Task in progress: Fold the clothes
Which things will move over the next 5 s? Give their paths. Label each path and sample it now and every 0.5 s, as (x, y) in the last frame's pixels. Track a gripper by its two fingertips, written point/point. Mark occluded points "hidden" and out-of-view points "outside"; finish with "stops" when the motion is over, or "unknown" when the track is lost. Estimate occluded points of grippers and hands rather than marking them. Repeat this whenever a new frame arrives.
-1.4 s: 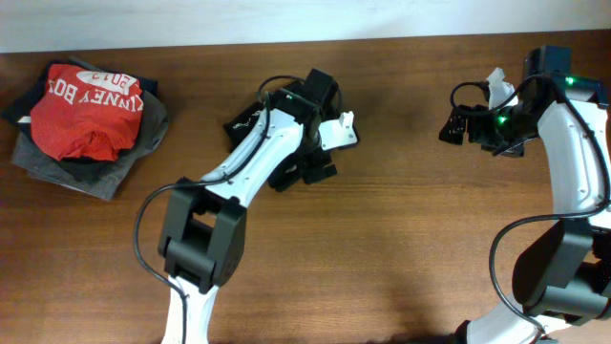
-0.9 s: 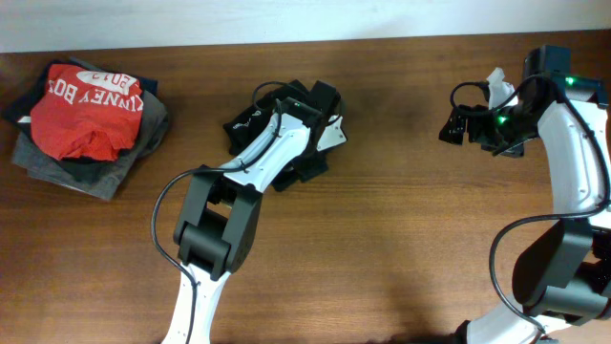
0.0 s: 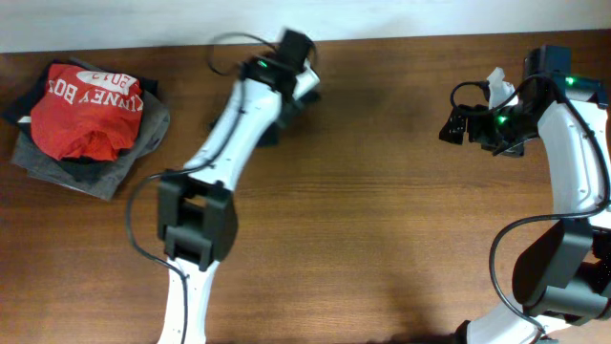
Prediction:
black shirt with white print: (259, 106) (164, 38) (42, 15) (45, 42) (68, 76) (80, 95) stops
robot's left gripper: (271, 102)/(273, 104) (169, 27)/(173, 29) (10, 1)/(16, 4) (30, 53)/(36, 55) (86, 98)/(90, 100) (141, 93)/(170, 110) (150, 57)/(192, 81) (227, 32)/(261, 66) stops
robot's right gripper: (440, 136)/(480, 146) (440, 137)/(480, 146) (440, 140)/(480, 150) (440, 141)/(480, 151) (440, 139)/(480, 149) (440, 139)/(480, 149) (446, 128)/(486, 135) (526, 41)/(603, 29) (526, 44)/(603, 31) (493, 47)/(568, 25) (432, 182)/(485, 171)

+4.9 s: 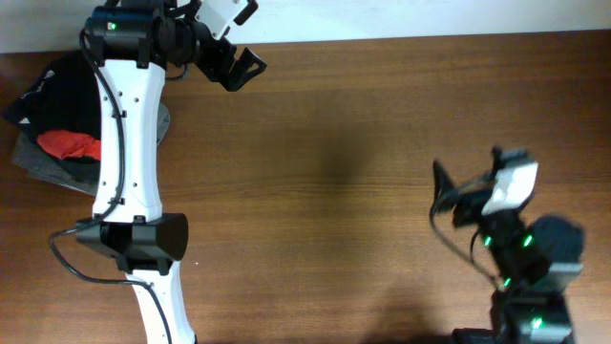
robot's left gripper: (231, 32)/(264, 66) (231, 32)/(264, 66) (231, 32)/(264, 66) (231, 32)/(264, 66) (222, 34)/(257, 67) (165, 76)/(212, 116) (155, 141)/(209, 173) (153, 203)/(208, 208) (150, 220)/(203, 219) stops
robot's right gripper: (436, 163)/(491, 150) (428, 207)/(476, 203) stops

